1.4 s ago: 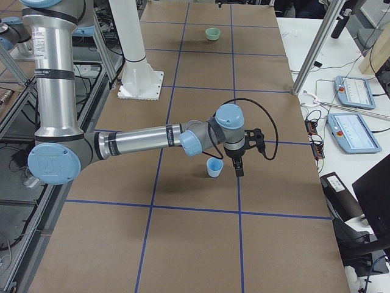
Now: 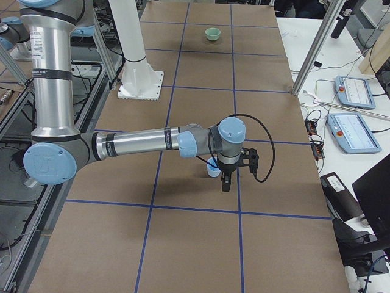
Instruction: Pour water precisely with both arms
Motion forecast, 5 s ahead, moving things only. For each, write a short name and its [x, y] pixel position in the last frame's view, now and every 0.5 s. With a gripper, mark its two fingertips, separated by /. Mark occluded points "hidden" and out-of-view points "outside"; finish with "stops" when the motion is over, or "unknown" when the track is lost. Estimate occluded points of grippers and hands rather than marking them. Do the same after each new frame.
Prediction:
robot's right gripper: [225, 170]/[225, 189] [227, 170]/[225, 190] [227, 169]/[226, 190] [228, 165]/[227, 185] [230, 162]/[230, 183] [230, 162]/[229, 182] [230, 162]/[229, 182] [229, 162]/[229, 182] [228, 165]/[227, 185] stops

